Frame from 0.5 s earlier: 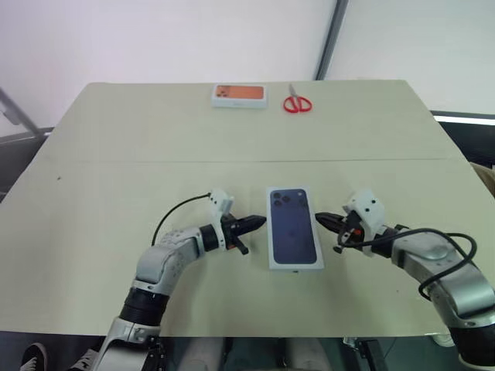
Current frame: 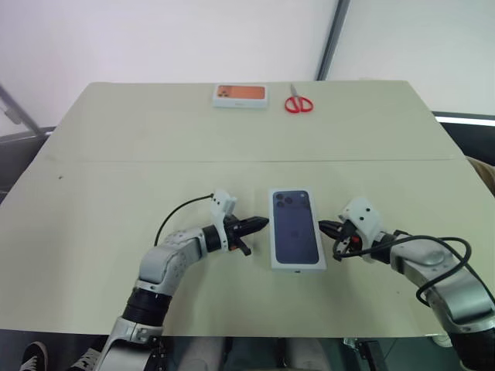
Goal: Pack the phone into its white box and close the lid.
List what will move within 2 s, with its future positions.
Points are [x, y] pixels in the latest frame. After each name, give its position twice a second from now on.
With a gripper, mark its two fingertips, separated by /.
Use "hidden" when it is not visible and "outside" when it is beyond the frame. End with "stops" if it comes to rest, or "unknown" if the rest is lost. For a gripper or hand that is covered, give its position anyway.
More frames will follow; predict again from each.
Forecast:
left gripper: [269, 220]/[269, 220] [268, 193]/[268, 193] [287, 213]/[281, 210] [252, 224]/[239, 209] [203, 213]/[188, 194]
right gripper: [318, 222]/[319, 225] [329, 170]/[330, 172] [304, 221]/[306, 219] [313, 228]/[322, 214] [328, 221]/[344, 195]

